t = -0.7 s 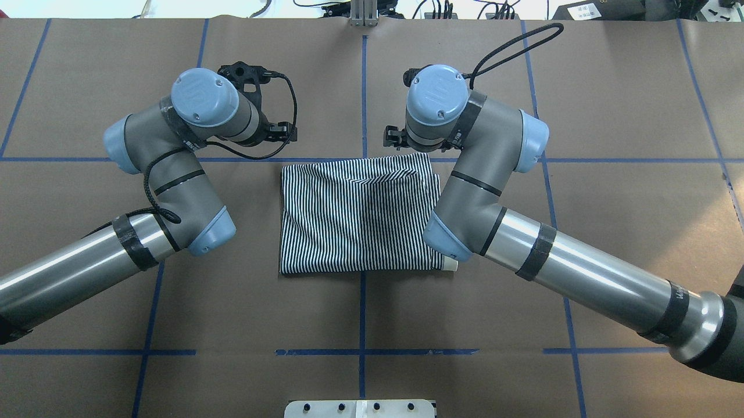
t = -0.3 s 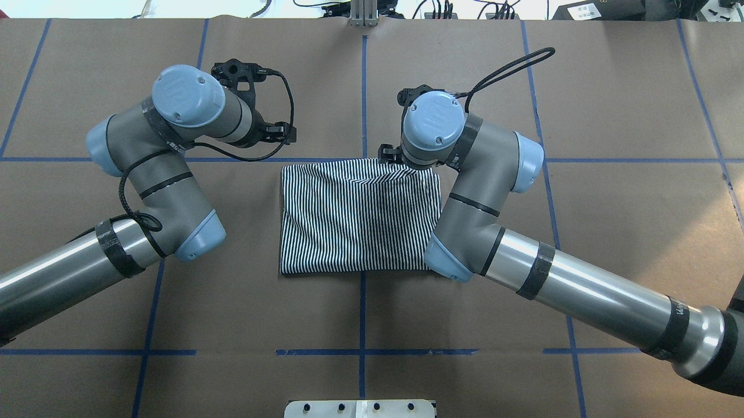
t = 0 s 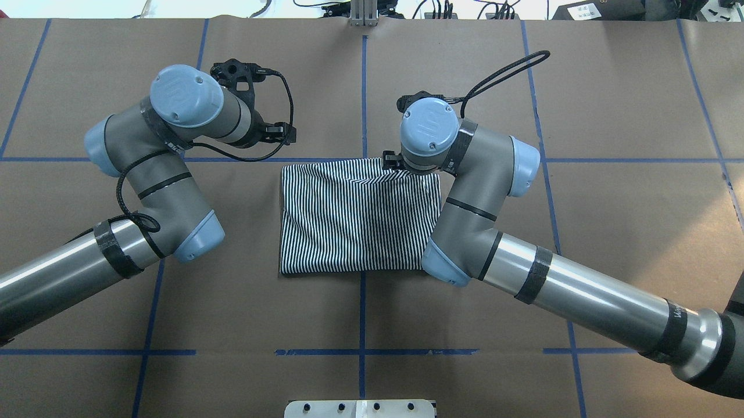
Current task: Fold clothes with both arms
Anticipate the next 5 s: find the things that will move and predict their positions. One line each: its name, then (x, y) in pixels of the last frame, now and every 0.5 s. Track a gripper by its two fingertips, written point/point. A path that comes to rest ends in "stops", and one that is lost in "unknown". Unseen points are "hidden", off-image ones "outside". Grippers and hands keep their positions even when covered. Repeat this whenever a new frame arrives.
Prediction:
robot's left gripper: (247, 139)/(287, 140) (249, 139)/(289, 140) (233, 142)/(275, 147) (136, 133)/(183, 150) (37, 135)/(88, 153) outside/(12, 152) outside outside outside outside outside
robot's right gripper: (399, 168)/(439, 167) (423, 160)/(463, 155) (493, 123)/(534, 116) (653, 126)/(693, 111) outside outside outside outside outside outside outside

